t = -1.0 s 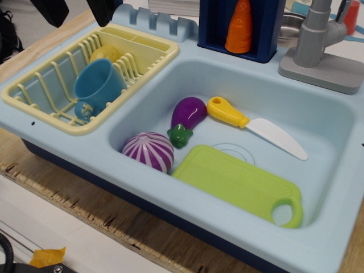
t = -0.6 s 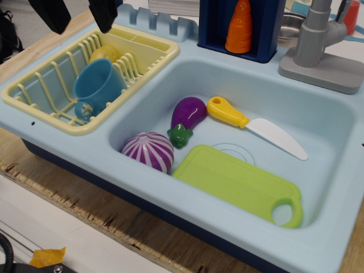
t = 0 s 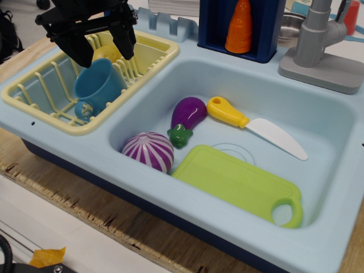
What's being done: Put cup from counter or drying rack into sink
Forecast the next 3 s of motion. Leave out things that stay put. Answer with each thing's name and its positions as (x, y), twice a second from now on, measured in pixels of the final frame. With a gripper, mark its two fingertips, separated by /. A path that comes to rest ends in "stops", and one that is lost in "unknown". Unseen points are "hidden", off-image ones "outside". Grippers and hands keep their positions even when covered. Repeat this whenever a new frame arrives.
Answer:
blue cup: (100, 89) (99, 87) (102, 84) (115, 46) (177, 59) (218, 110) (243, 152)
black robot gripper: (87, 67)/(129, 60) (98, 84)/(134, 81) (108, 77)/(133, 88) (124, 39)/(150, 58) (189, 57)/(213, 81) (227, 107)/(250, 131) (224, 141)/(258, 152)

